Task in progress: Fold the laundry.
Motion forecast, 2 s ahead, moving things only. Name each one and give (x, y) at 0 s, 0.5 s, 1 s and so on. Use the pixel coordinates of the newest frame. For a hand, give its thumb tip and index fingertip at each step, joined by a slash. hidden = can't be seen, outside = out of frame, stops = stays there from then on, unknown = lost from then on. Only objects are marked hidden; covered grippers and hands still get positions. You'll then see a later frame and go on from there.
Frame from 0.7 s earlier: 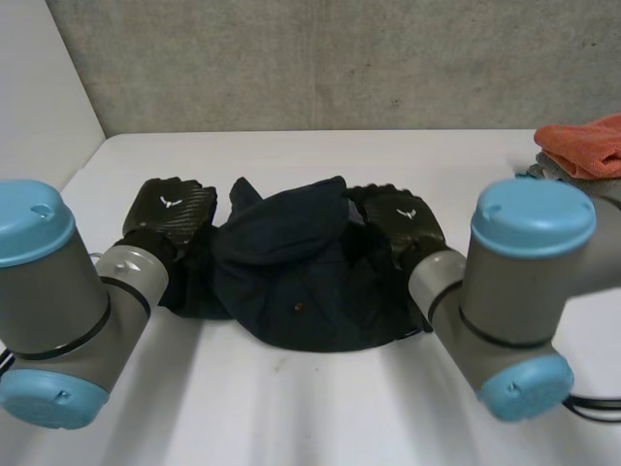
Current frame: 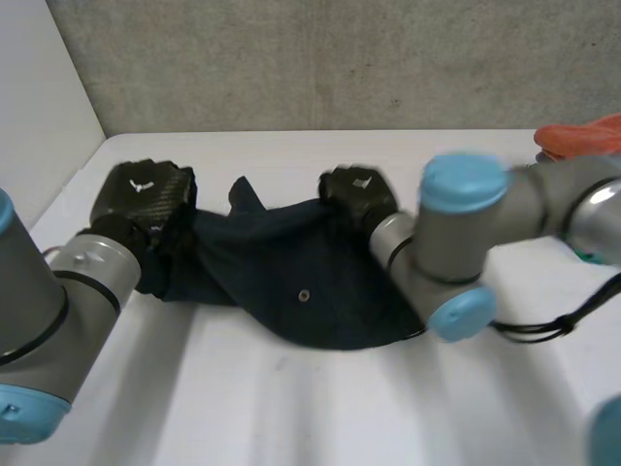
dark navy shorts: (286, 267) (315, 248) (328, 142) (330, 126) (330, 238)
left robot hand: (190, 221)/(190, 209) (181, 215)/(192, 205) outside outside (223, 306)/(221, 289)
right robot hand: (335, 218)/(326, 202) (421, 172)/(409, 161) outside outside (431, 243)/(421, 228)

